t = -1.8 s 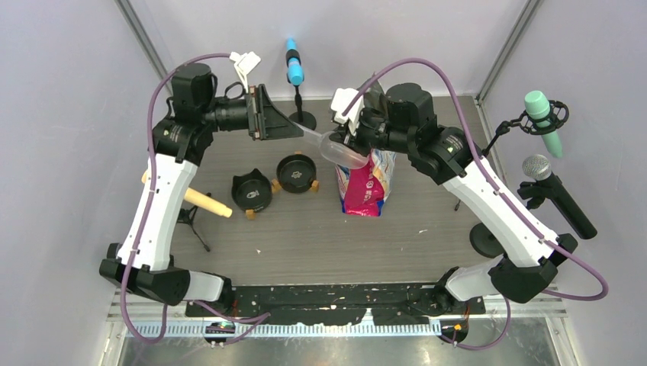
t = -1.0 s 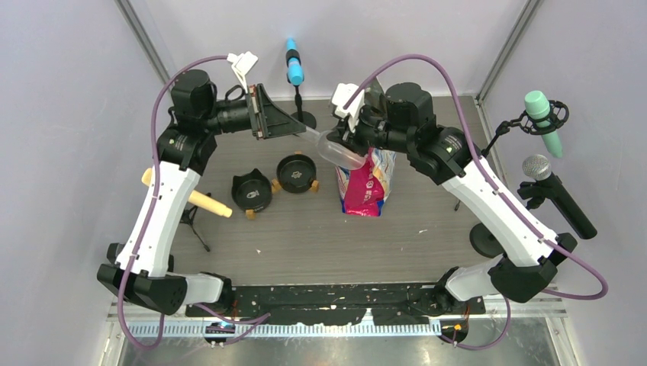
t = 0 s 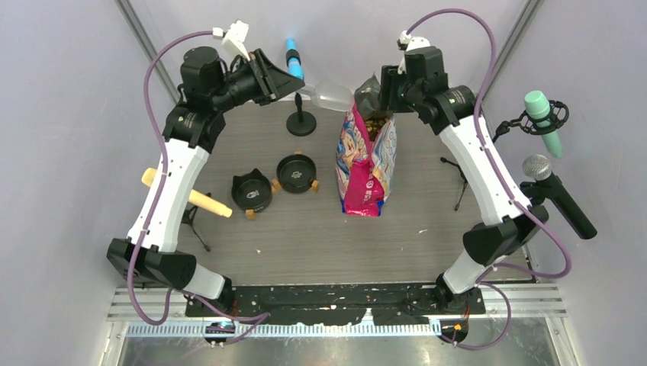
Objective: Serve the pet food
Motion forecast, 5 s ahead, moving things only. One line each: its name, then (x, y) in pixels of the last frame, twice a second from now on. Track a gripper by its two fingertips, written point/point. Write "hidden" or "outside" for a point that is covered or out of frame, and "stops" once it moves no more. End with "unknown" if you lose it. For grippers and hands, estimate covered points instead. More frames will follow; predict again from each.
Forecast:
clear plastic scoop: (328, 96) (342, 96) (356, 95) (361, 96) (361, 96) (358, 96) (356, 99) (354, 101) (354, 101) (354, 94) (333, 103)
pink pet food bag: (366, 154) (366, 154) (371, 153) (378, 153) (377, 153) (376, 153) (375, 153) (380, 153) (382, 153) (374, 153) (358, 160)
portion of brown kibble: (375, 125) (376, 125) (381, 126) (390, 126) (387, 125) (385, 126) (387, 127) (393, 127) (395, 126) (380, 126) (357, 133)
robot's left gripper: (300, 83)/(304, 82) (309, 80)/(313, 79) (326, 81)/(330, 79) (332, 81)/(336, 79) (331, 79)/(335, 78) (329, 80)/(333, 79) (327, 84)/(332, 83) (327, 85)/(331, 84) (326, 85)/(331, 84) (327, 78)/(332, 76) (312, 88)/(317, 86)
robot's right gripper: (379, 100)/(398, 100) (391, 113)/(393, 113) (409, 113)/(409, 113) (416, 111)/(416, 111) (404, 93)/(429, 94) (396, 119)/(422, 119) (402, 128)/(406, 128) (413, 124)/(413, 124) (414, 119)/(415, 119) (390, 119)/(390, 119) (367, 126)/(367, 126)

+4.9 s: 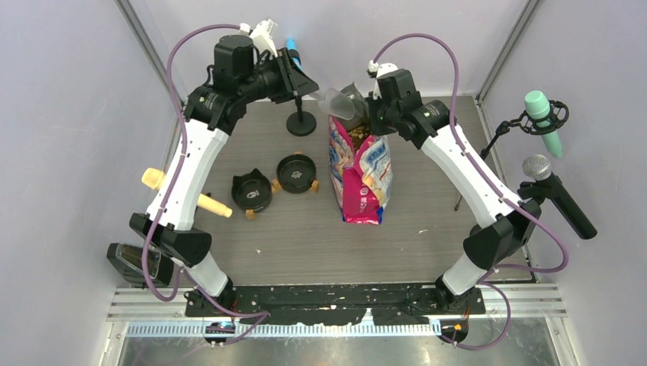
clear plastic scoop: (334, 102) (334, 111) (332, 110) (305, 95) (301, 113) (295, 116) (277, 127) (264, 129) (252, 131) (255, 134) (298, 172)
pink pet food bag: (360, 159) (347, 164) (358, 162) (370, 159) (389, 157) (381, 158) (361, 169) (350, 174) (339, 179) (348, 175) (367, 166)
portion of brown kibble: (359, 132) (349, 137) (366, 134) (378, 132) (395, 129) (382, 133) (349, 148) hidden hidden (322, 173) hidden
robot's left gripper: (312, 87)/(318, 86) (313, 98)/(318, 97) (314, 93)/(319, 91) (278, 77)/(283, 75) (281, 99)/(286, 97) (276, 101)/(282, 99) (263, 115)/(269, 113) (242, 113)/(248, 110) (241, 117)/(247, 115) (238, 118)/(244, 116) (286, 156)/(291, 154)
robot's right gripper: (370, 125)/(370, 125) (360, 126)/(361, 126) (389, 119)/(390, 119) (406, 117)/(406, 117) (420, 113)/(420, 113) (391, 114)/(391, 114) (355, 130)/(356, 130) (322, 153)/(322, 153) (315, 165)/(315, 165) (327, 148)/(327, 148) (351, 134)/(351, 134)

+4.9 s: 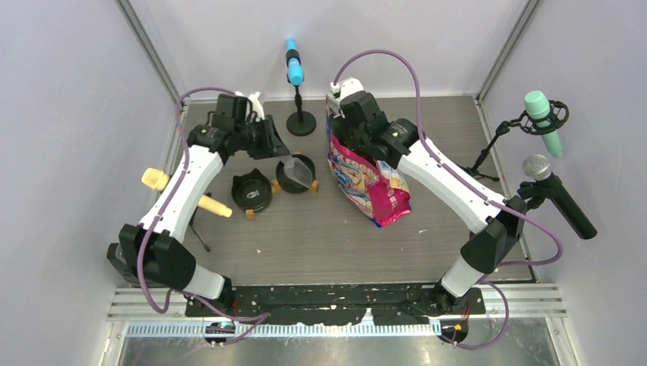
clear plastic scoop: (295, 170) (319, 192) (333, 205) (331, 203) (330, 201) (330, 199) (330, 197) (328, 193) (328, 190) (321, 161) (318, 158)
pink pet food bag: (367, 166) (367, 166) (370, 165) (378, 162) (384, 160) (384, 159) (384, 159) (389, 159) (395, 156) (385, 161) (375, 167)
portion of brown kibble: hidden hidden hidden hidden (386, 132) (388, 131) (389, 130) (393, 130) (394, 127) (378, 137) (362, 150)
robot's left gripper: (283, 153)/(288, 152) (313, 177)/(317, 177) (323, 180)/(326, 178) (317, 177)/(321, 176) (316, 178)/(319, 176) (316, 172)/(319, 171) (316, 172)/(320, 171) (315, 170)/(318, 168) (314, 168)/(318, 166) (306, 143)/(310, 142) (281, 122)/(286, 122)
robot's right gripper: (351, 134)/(351, 134) (354, 134)/(354, 134) (356, 135)/(356, 135) (393, 118)/(393, 118) (422, 114)/(423, 114) (402, 123)/(429, 120) (417, 128)/(417, 128) (429, 123)/(430, 123) (431, 113)/(432, 113) (401, 121)/(401, 121) (376, 133)/(376, 133)

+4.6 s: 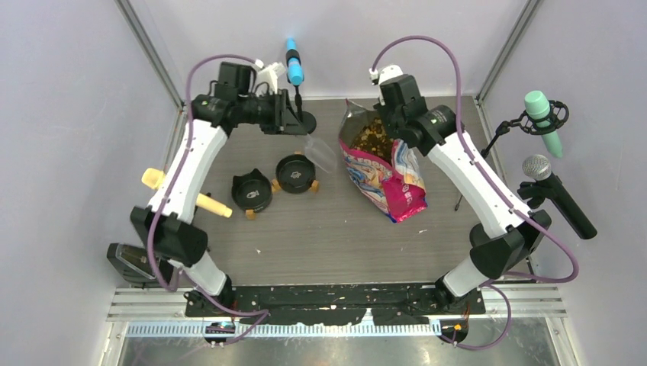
clear plastic scoop: (318, 152) (318, 161) (317, 171) (319, 174) (322, 175) (325, 177) hidden hidden (340, 164) (335, 160) (332, 155)
pink pet food bag: (381, 163) (373, 169) (365, 176) (361, 177) (359, 178) (357, 179) (362, 178) (368, 177) (372, 176) stops
portion of brown kibble: (373, 141) (358, 154) (343, 167) hidden hidden hidden hidden hidden (345, 164) (342, 160) (338, 155)
robot's left gripper: (302, 132)/(306, 132) (281, 125)/(285, 125) (298, 158)/(302, 157) (301, 165)/(306, 163) (304, 159)/(309, 157) (316, 160)/(321, 158) (335, 159)/(340, 158) (341, 164)/(345, 162) (331, 158)/(334, 156) (308, 157)/(310, 154) (299, 154)/(300, 150)
robot's right gripper: (394, 124)/(394, 124) (366, 139)/(366, 139) (350, 149)/(350, 149) (339, 160)/(339, 160) (336, 162)/(337, 162) (340, 160)/(340, 160) (349, 157)/(349, 157) (353, 159)/(353, 159) (366, 150)/(366, 150) (371, 146)/(372, 146) (373, 144)/(374, 144)

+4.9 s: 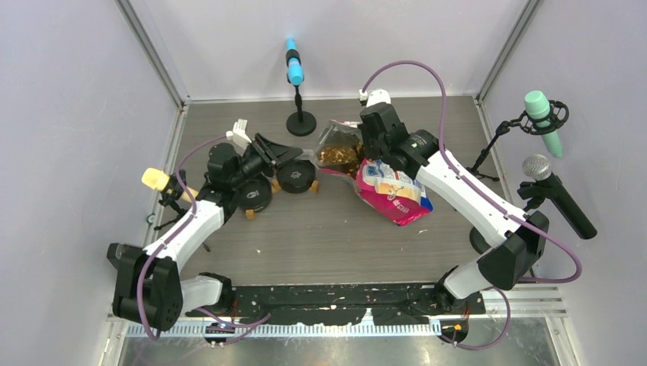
clear plastic scoop: (332, 156) (332, 146) (328, 144) (312, 137) (297, 131) (288, 133) (279, 134) (277, 134) (278, 131) (274, 129) (274, 137)
portion of brown kibble: (338, 156) (338, 146) (335, 144) (318, 137) (303, 131) (293, 133) (284, 134) (282, 135) (283, 132) (280, 131) (280, 140)
robot's left gripper: (299, 154)/(300, 150) (298, 147)/(299, 143) (293, 144)/(293, 140) (276, 138)/(276, 134) (257, 127)/(256, 123) (246, 128)/(245, 124) (246, 133)/(246, 129) (247, 131)/(248, 127) (247, 127)/(247, 123) (243, 119)/(244, 116) (245, 128)/(246, 125)

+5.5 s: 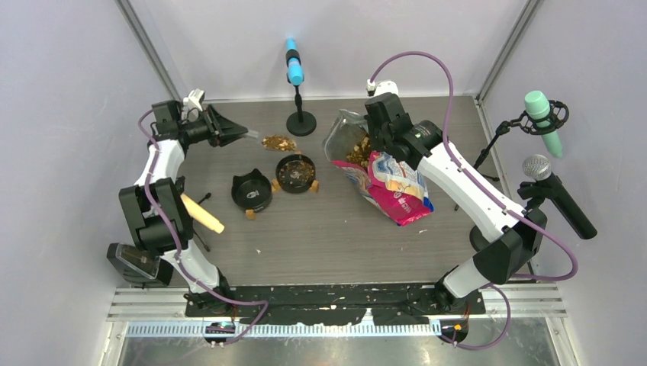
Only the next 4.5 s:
clear plastic scoop: (275, 143) (276, 155) (276, 156) (276, 158) (278, 162) (280, 155) (288, 131) (310, 129) (336, 136) (353, 142)
portion of brown kibble: (281, 146) (283, 159) (289, 165) (295, 171) stops
robot's left gripper: (246, 133)/(247, 130) (249, 144)/(250, 141) (256, 150)/(258, 147) (263, 149)/(267, 146) (265, 145)/(270, 143) (265, 142)/(270, 140) (261, 123)/(265, 120) (277, 100)/(280, 98) (313, 117)/(316, 115) (340, 133)/(345, 133)

